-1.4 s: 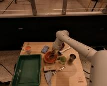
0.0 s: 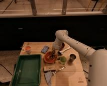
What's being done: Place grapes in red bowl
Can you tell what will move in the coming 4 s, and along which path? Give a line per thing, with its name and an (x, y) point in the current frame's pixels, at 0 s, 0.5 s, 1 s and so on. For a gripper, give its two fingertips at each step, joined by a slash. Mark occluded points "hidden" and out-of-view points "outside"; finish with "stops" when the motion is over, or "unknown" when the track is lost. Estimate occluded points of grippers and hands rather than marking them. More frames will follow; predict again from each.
robot's right gripper: (54, 55)/(52, 53) (54, 55)/(52, 53) (56, 56)/(50, 52) (57, 57)/(49, 51) stops

